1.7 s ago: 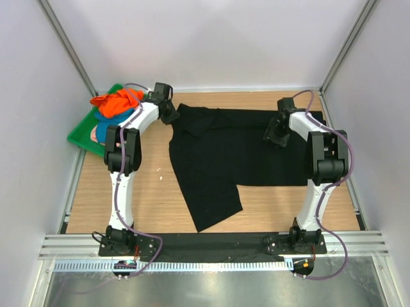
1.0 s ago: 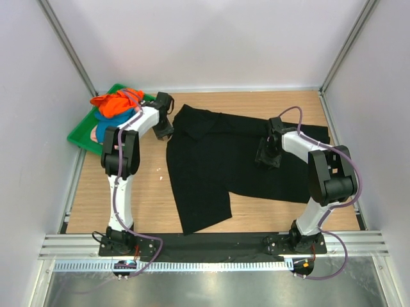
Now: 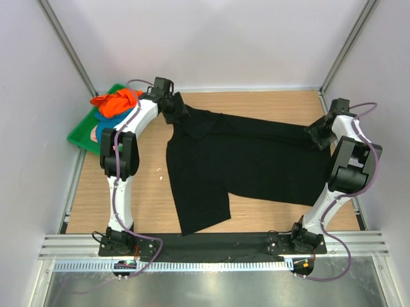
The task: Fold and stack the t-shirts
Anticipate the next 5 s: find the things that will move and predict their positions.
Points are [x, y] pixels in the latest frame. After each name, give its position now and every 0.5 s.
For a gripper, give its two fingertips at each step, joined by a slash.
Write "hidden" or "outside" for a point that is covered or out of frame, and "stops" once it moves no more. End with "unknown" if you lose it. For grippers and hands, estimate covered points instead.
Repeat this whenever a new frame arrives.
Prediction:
robot's left gripper: [180, 121]/[190, 116] [185, 131]/[194, 129] [184, 131]/[193, 127] [184, 132]/[194, 128] [187, 118]/[197, 115] [174, 123]/[184, 120] [168, 126]/[178, 123] [166, 126]/[176, 122] [163, 126]/[173, 122] [179, 138]/[186, 134] [187, 144]/[194, 140]
robot's right gripper: [304, 138]/[311, 148] [319, 137]/[326, 144] [323, 144]/[325, 147] [318, 145]/[322, 149] [266, 118]/[273, 124] [215, 114]/[222, 120] [218, 114]/[218, 114] [215, 117]/[217, 119] [214, 125]/[214, 125] stops

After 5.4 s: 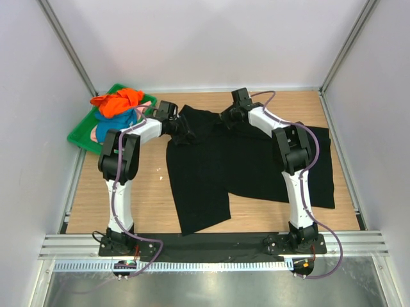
black t-shirt: [240, 163] [240, 163] [240, 163] [240, 163] [240, 164] [240, 164] [240, 164] [238, 164] [230, 161] stops
robot's left gripper: [190, 142]/[196, 138] [194, 135]/[196, 134] [195, 134]/[195, 134] [191, 141]/[191, 141] [180, 147]/[188, 143] [174, 100]/[182, 96] [189, 118]/[194, 114] [186, 119]/[191, 115] [174, 120]/[180, 115] stops
robot's right gripper: [214, 123]/[214, 123] [215, 122]/[215, 122] [218, 127]/[218, 127] [217, 139]/[217, 139] [221, 143]/[227, 148] [289, 114]/[295, 121] [307, 124]/[312, 128] [313, 124]/[320, 128] [313, 122]/[321, 127] [309, 117]/[316, 122] [314, 124]/[321, 130]

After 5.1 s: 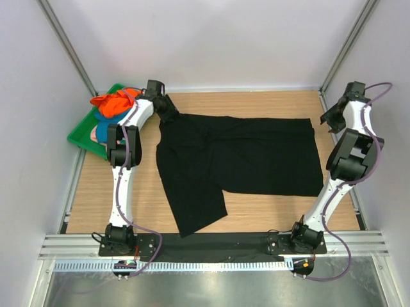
robot's right gripper: [322, 125]/[329, 131] [312, 136]/[314, 139] [310, 136]/[313, 141] [311, 138]/[313, 141] [316, 135]/[316, 135] [317, 142]/[317, 142] [315, 120]/[322, 126] [306, 117]/[312, 121] [309, 119]/[309, 119] [317, 120]/[317, 120] [319, 117]/[319, 117]

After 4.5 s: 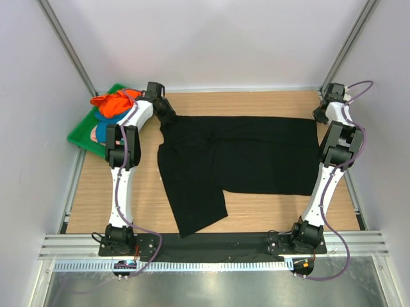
robot's left gripper: [175, 123]/[178, 120] [174, 123]/[180, 118] [166, 118]/[173, 113] [167, 114]/[174, 110] [169, 114]/[169, 114] [166, 113]/[166, 113] [160, 113]/[170, 109] [158, 108]/[170, 102] [169, 132]/[179, 127] [175, 138]/[183, 133] [175, 136]/[184, 131]
robot's right gripper: [318, 120]/[318, 120] [319, 117]/[319, 117] [318, 116]/[318, 116] [317, 116]/[317, 116] [318, 116]/[318, 116] [320, 116]/[320, 116] [316, 109]/[322, 115] [310, 103]/[319, 110] [224, 114]/[234, 119] [210, 133]/[219, 136] [210, 136]/[211, 137]

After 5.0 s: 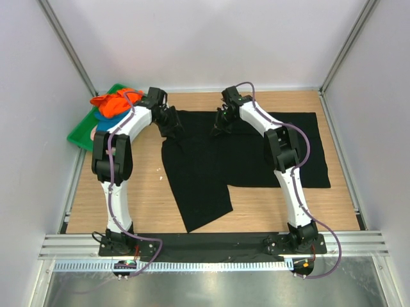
robot's left gripper: [175, 136]/[184, 131] [176, 134]/[185, 130] [176, 147]/[184, 143] [187, 152]/[195, 148] [185, 150]/[192, 147] [190, 148]/[190, 148] [186, 150]/[186, 150] [184, 156]/[185, 154] [180, 139]/[183, 136] [181, 137]/[188, 132] [179, 132]/[187, 127]
robot's right gripper: [210, 136]/[211, 137] [213, 136]/[213, 137] [217, 135]/[217, 135] [216, 135]/[216, 135] [216, 135]/[216, 135] [217, 136]/[217, 136] [222, 143]/[222, 143] [222, 152]/[223, 153] [226, 140]/[232, 142] [248, 124]/[254, 125] [252, 124]/[259, 125]

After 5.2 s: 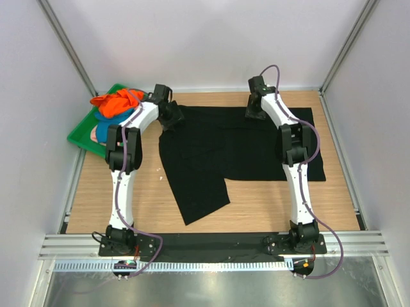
robot's left gripper: [175, 130]/[184, 124] [166, 126]/[179, 119] [163, 194]/[176, 188] [170, 203]/[181, 197] [174, 202]/[182, 198] [178, 202]/[178, 202] [178, 186]/[178, 186] [186, 177]/[186, 177] [184, 173]/[184, 173] [183, 174]/[183, 174] [179, 172]/[179, 172]
robot's right gripper: [250, 120]/[257, 121] [266, 116]/[280, 120] [270, 149]/[285, 154] [274, 160]/[289, 166] [275, 161]/[290, 167] [277, 162]/[292, 168] [297, 169]/[311, 178] [314, 178]/[324, 188] [316, 177]/[324, 185] [319, 176]/[323, 182] [321, 179]/[321, 179]

